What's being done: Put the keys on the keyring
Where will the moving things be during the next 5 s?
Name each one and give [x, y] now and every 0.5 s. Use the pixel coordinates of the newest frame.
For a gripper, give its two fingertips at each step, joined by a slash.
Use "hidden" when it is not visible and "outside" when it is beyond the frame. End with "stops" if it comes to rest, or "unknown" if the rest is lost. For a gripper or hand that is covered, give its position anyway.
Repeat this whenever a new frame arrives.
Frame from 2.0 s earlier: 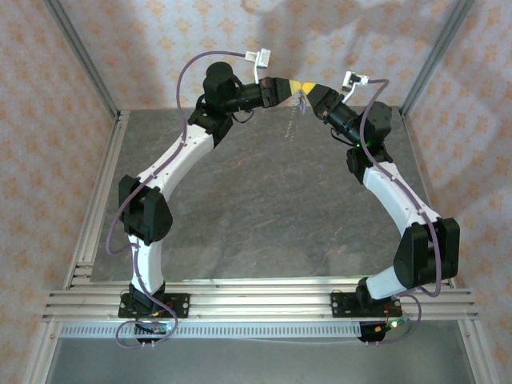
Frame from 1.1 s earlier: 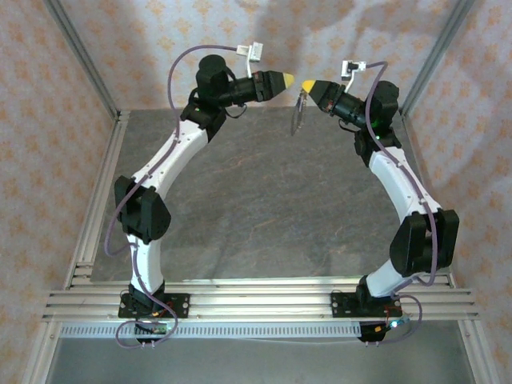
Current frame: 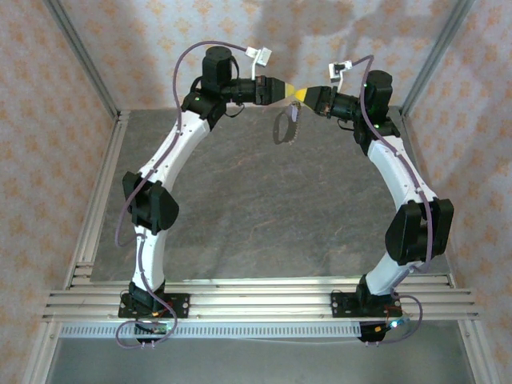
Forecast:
robot's left gripper: [290, 89]/[292, 89] [293, 94]/[295, 94] [294, 94]/[294, 94] [295, 95]/[295, 95] [297, 106]/[297, 106] [295, 95]/[295, 95] [295, 93]/[295, 93] [294, 87]/[294, 87] stops
robot's right gripper: [296, 95]/[296, 95] [296, 95]/[296, 95] [298, 95]/[298, 95] [298, 95]/[298, 95] [302, 88]/[304, 91] [306, 94]/[307, 97] [307, 98]/[309, 102] [306, 97]/[307, 100] [305, 93]/[306, 95] [300, 95]/[300, 95] [294, 100]/[294, 100]

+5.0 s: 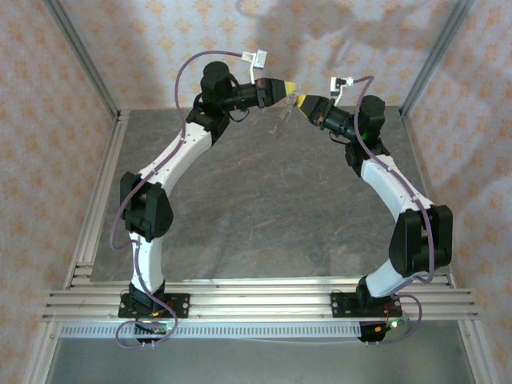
metal keyring plate with small rings: [285, 116] [295, 117] [294, 114] [290, 114] [290, 117] [289, 116] [290, 117] [291, 120] [291, 122] [294, 123] [294, 126]
key with purple tag: [291, 104] [298, 105] [299, 104] [298, 105] [299, 105] [298, 104] [297, 105] [296, 109] [295, 112] stops
robot's left gripper: [294, 85]/[294, 85] [294, 86]/[294, 86] [294, 86]/[294, 86] [294, 85]/[294, 85] [294, 86]/[294, 86] [294, 85]/[294, 85] [294, 85]/[294, 85] [290, 84]/[292, 84] [284, 85]/[286, 85] [292, 97]/[295, 98] [296, 99]/[298, 100]
robot's right gripper: [294, 100]/[294, 100] [315, 102]/[316, 104] [308, 86]/[310, 89] [302, 84]/[303, 87] [300, 85]/[300, 87] [299, 86]/[299, 86] [299, 86]/[299, 86] [297, 91]/[297, 91] stops

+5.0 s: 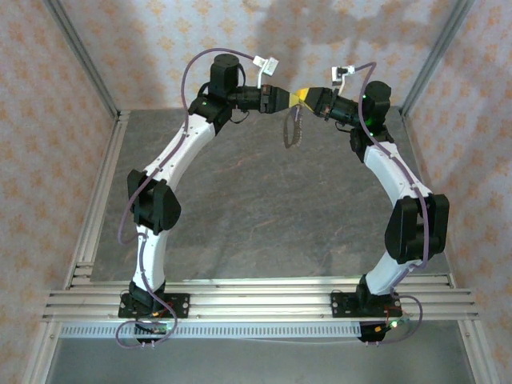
metal keyring plate with small rings: [294, 126] [293, 126] [290, 123] [291, 122] [292, 121] [294, 121] [298, 122] [298, 120] [292, 121] stops
robot's right gripper: [297, 94]/[297, 94] [298, 94]/[298, 94] [298, 94]/[298, 94] [299, 93]/[299, 93] [321, 103]/[323, 107] [311, 125]/[319, 128] [303, 116]/[311, 117] [301, 111]/[307, 112] [301, 115]/[301, 115] [296, 117]/[296, 117] [287, 126]/[292, 125]

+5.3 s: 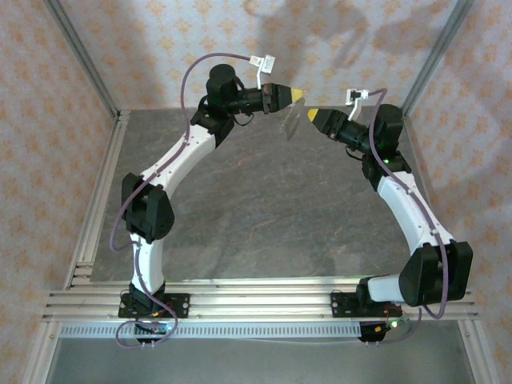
metal keyring plate with small rings: [293, 119] [297, 121] [301, 122] [294, 125] [296, 126] [292, 125] [294, 125] [305, 122] [300, 124] [291, 124] [295, 124]
robot's left gripper: [300, 92]/[300, 92] [300, 93]/[300, 93] [300, 93]/[300, 93] [300, 94]/[300, 94] [300, 96]/[300, 96] [300, 96]/[300, 96] [300, 96]/[300, 96] [294, 90]/[295, 90] [290, 83]/[292, 83] [291, 89]/[293, 90] [295, 96]/[297, 96]
robot's right gripper: [309, 113]/[313, 115] [317, 88]/[319, 91] [304, 86]/[305, 89] [301, 86]/[302, 87] [303, 90]/[303, 90] [303, 92]/[304, 93] [305, 93]/[305, 93] [309, 91]/[309, 91] [303, 89]/[303, 89] [301, 93]/[301, 93] [301, 93]/[301, 93]

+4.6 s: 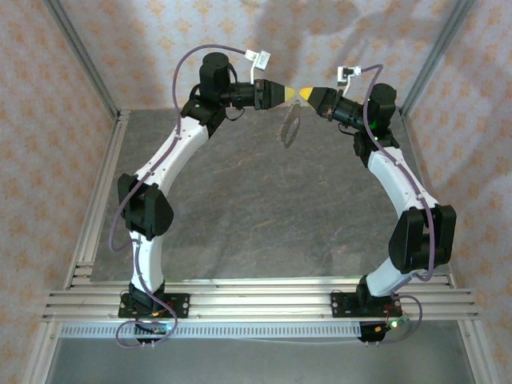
metal keyring plate with small rings: [290, 124] [296, 124] [302, 125] [299, 126] [297, 127] [304, 128] [305, 128] [301, 127] stops
key with purple tag: [296, 112] [298, 113] [304, 114] [303, 114] [302, 115] [310, 114] stops
robot's left gripper: [291, 91]/[293, 92] [296, 95]/[298, 96] [298, 96]/[299, 97] [300, 96]/[300, 96] [303, 99]/[303, 99] stops
robot's right gripper: [301, 93]/[301, 93] [301, 93]/[301, 93] [301, 93]/[301, 93] [310, 90]/[311, 93] [318, 110]/[323, 113] [305, 121]/[310, 123] [308, 123]/[315, 125] [304, 119]/[311, 120] [304, 121]/[308, 121] [305, 120]/[312, 120] [305, 116]/[311, 116]

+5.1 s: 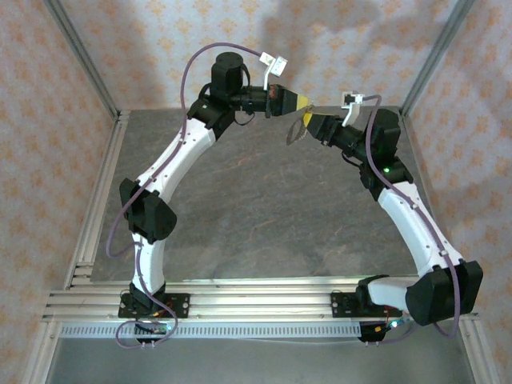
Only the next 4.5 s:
robot's right gripper: [306, 116]/[311, 116] [308, 122]/[311, 122] [309, 122]/[309, 122] [312, 124]/[312, 124] [313, 118]/[313, 118] [315, 116]/[315, 116] [311, 118]/[311, 118] [317, 115]/[317, 115] stops

